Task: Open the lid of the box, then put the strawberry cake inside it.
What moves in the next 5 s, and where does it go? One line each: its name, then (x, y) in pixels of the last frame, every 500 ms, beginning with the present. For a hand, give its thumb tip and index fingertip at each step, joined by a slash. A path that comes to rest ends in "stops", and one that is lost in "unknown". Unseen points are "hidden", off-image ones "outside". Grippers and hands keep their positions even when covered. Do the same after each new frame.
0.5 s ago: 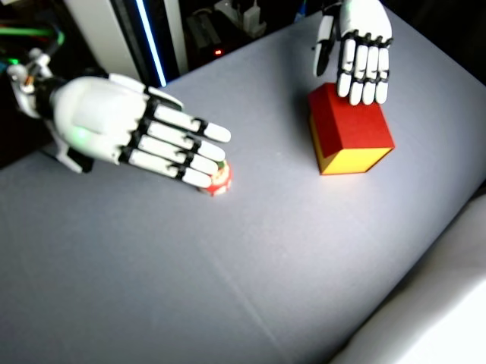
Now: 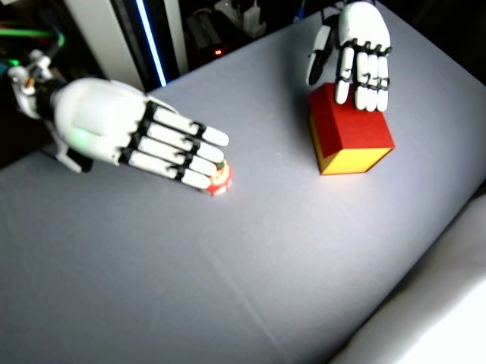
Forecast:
red and yellow lidded box: (350, 130) (352, 130) (354, 130) (357, 129) (379, 122) (367, 131) (354, 139) stops
left robot hand: (179, 113)/(227, 141) (178, 114)/(225, 142) (177, 115)/(224, 144) (175, 117)/(220, 147) (173, 120)/(219, 147) (172, 123)/(218, 151) (182, 136)/(232, 165) (197, 156)/(235, 181) (240, 150)/(265, 165) (301, 127)/(323, 131) (354, 111)/(371, 107)
right robot hand: (310, 84)/(340, 102) (316, 85)/(350, 103) (321, 86)/(360, 104) (349, 70)/(395, 87) (400, 68)/(447, 67) (404, 72)/(461, 69) (357, 67)/(404, 74) (330, 57)/(366, 67) (331, 52)/(369, 61) (337, 49)/(377, 56) (335, 50)/(377, 57)

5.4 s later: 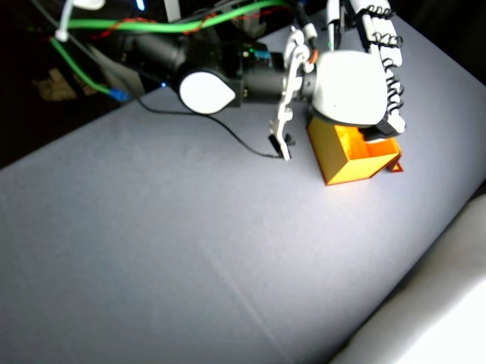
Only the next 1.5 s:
strawberry cake: hidden (363, 124) (353, 134) (350, 136)
left robot hand: (371, 108)/(390, 106) (378, 103)/(407, 108) (377, 87)/(416, 87) (333, 80)/(376, 80)

